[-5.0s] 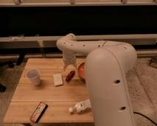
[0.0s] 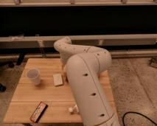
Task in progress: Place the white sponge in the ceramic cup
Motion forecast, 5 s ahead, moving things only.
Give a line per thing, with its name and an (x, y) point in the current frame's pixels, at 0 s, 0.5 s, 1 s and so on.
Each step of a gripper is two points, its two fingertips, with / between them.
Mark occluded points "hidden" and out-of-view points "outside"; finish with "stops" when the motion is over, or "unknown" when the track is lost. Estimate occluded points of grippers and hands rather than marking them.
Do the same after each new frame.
robot's right gripper: (62, 69)/(73, 68) (62, 70)/(73, 68) (62, 70)/(73, 68) (61, 71)/(73, 69) (61, 71)/(72, 69) (61, 71)/(72, 69) (61, 72)/(72, 70) (61, 72)/(72, 70) (62, 72)/(70, 71) (59, 73)/(70, 70) (54, 75)/(68, 71)

